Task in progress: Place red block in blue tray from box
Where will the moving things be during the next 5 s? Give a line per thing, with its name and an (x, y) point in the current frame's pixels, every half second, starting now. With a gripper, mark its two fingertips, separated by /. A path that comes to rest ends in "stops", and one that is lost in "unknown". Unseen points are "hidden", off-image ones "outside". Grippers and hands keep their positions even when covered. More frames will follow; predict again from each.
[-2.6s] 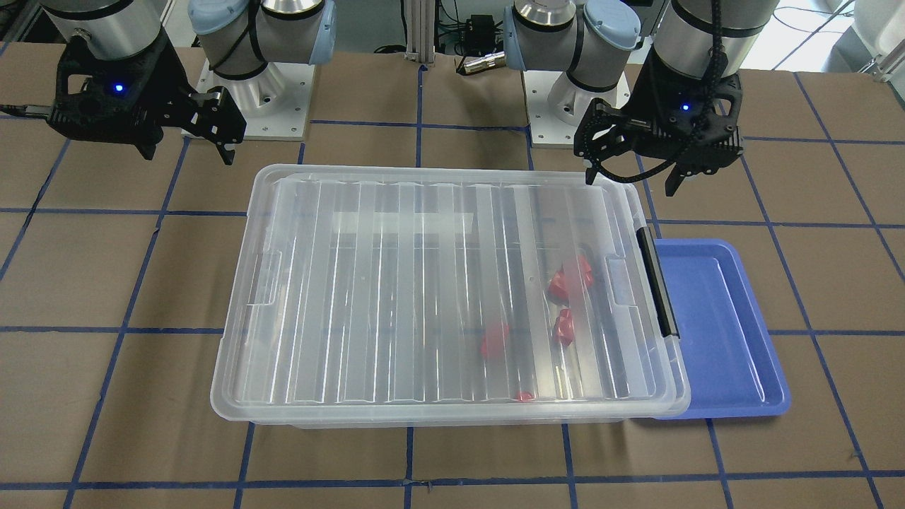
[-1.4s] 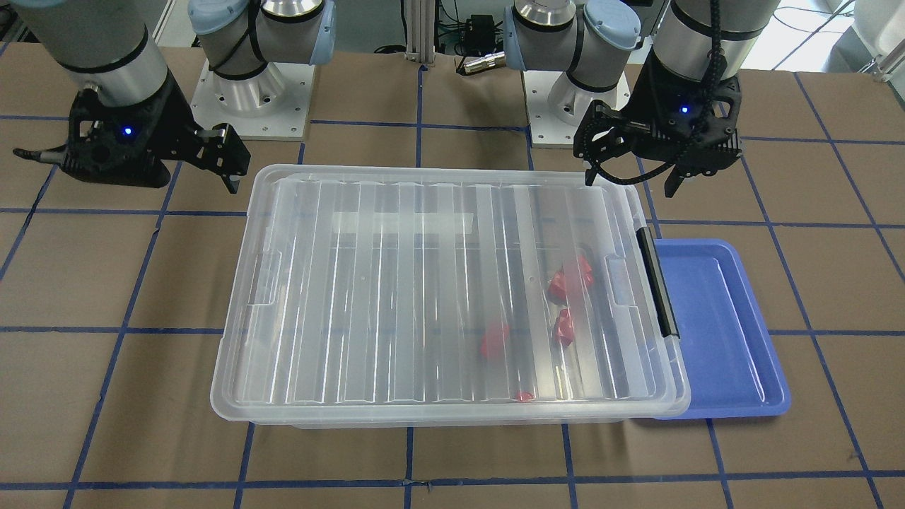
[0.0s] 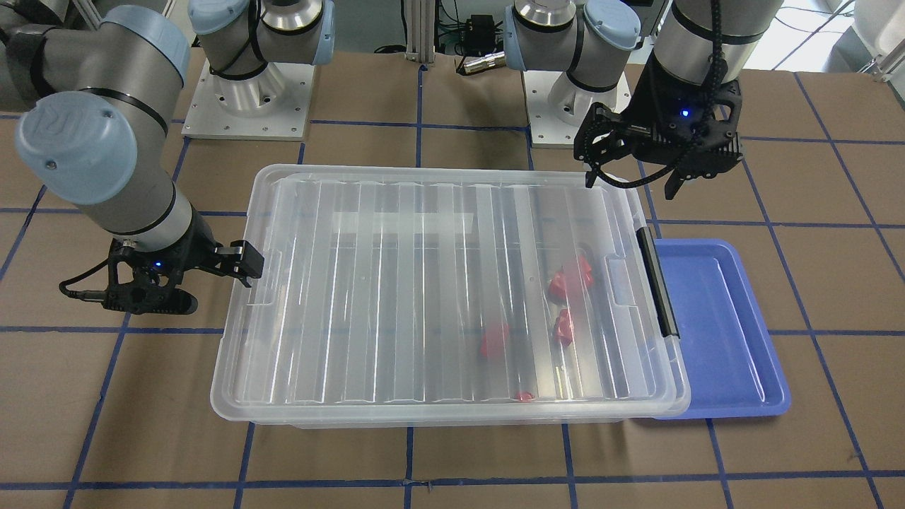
clear plastic box lid: (448, 290) (445, 290) (441, 290) (416, 290) (372, 290) (343, 290) (323, 290) (312, 290) (306, 289) (299, 289) (291, 288)
robot's left gripper: (664, 194)/(591, 184) (663, 194)/(590, 183) (663, 193)/(590, 183) (663, 192)/(591, 182) (664, 192)/(591, 182) (664, 194)/(591, 184) (661, 204)/(589, 194) (640, 225)/(573, 214) (596, 275)/(537, 262) (589, 293)/(534, 282) (586, 298)/(534, 288)
robot's right gripper: (248, 279)/(184, 276) (249, 282)/(185, 278) (245, 284)/(182, 281) (214, 291)/(150, 285) (173, 293)/(107, 287) (135, 292)/(65, 289) (116, 291)/(44, 290) (105, 289)/(31, 290) (98, 288)/(23, 289) (94, 286)/(18, 288) (85, 289)/(8, 291)

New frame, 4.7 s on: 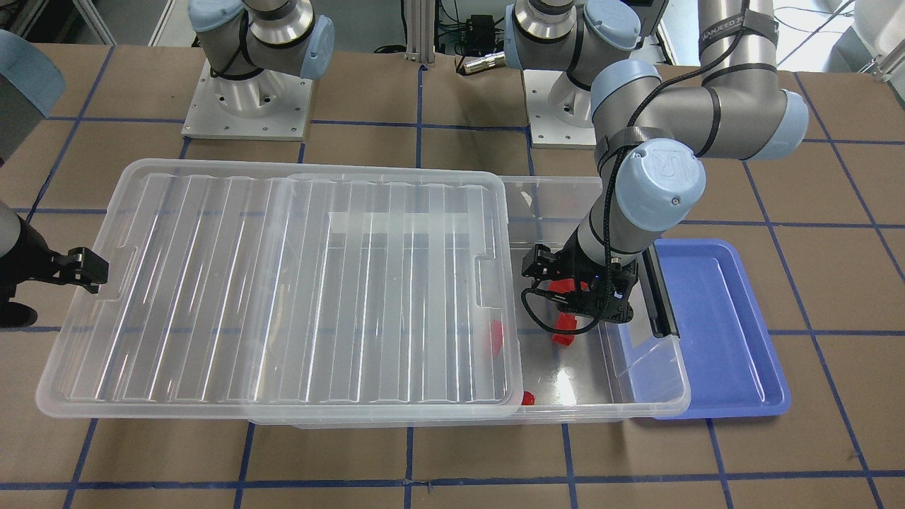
clear plastic box lid: (297, 288) (288, 288) (280, 288) stops
red block: (564, 327) (564, 327) (564, 327) (564, 327) (564, 327) (580, 320) (606, 310) (632, 300) (664, 303) (699, 317) (727, 330)
robot's left gripper: (591, 294)/(536, 284) (586, 304)/(534, 294) (585, 313)/(535, 304) (582, 321)/(532, 312) (579, 332)/(531, 324) (573, 330)/(542, 327) (572, 330)/(552, 328) (605, 304)/(582, 302) (698, 277)/(675, 276) (751, 307)/(731, 301) (724, 329)/(704, 324)
robot's right gripper: (92, 286)/(16, 288) (78, 289)/outside (65, 284)/outside (63, 279)/outside (60, 270)/outside (46, 248)/outside (39, 228)/outside (40, 225)/outside (39, 229)/outside (25, 246)/outside (10, 261)/outside

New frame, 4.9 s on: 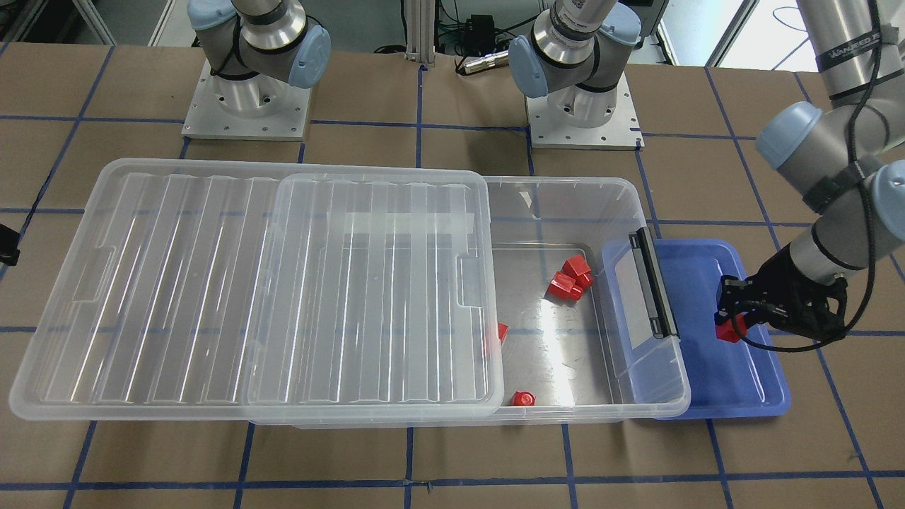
clear plastic box lid: (276, 288) (276, 288) (277, 288) (279, 288) (309, 290) (352, 291) (404, 291) (429, 291) (442, 290) stops
red block: (730, 329) (705, 339) (696, 342) stops
robot's left gripper: (726, 329)/(707, 324) (742, 326)/(704, 319) (746, 285)/(688, 273) (682, 236)/(613, 225) (639, 171)/(565, 160) (655, 176)/(584, 166) (655, 186)/(583, 177) (646, 186)/(575, 175) stops
robot's right gripper: (9, 261)/outside (16, 261)/outside (41, 269)/outside (64, 271)/outside (93, 277)/(29, 271) (144, 285)/(80, 276) (191, 288)/(130, 277) (217, 289)/(156, 276) (228, 288)/(167, 276) (216, 279)/(152, 267) (209, 209)/(141, 196)

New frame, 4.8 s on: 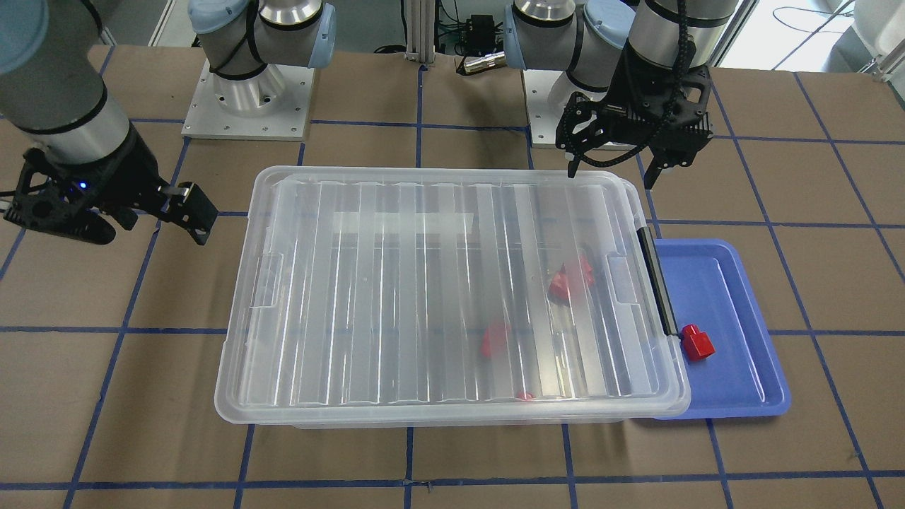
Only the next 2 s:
robot's right gripper: (203, 245)/(137, 231) (228, 166)/(158, 155) (240, 153)/(171, 143) stops

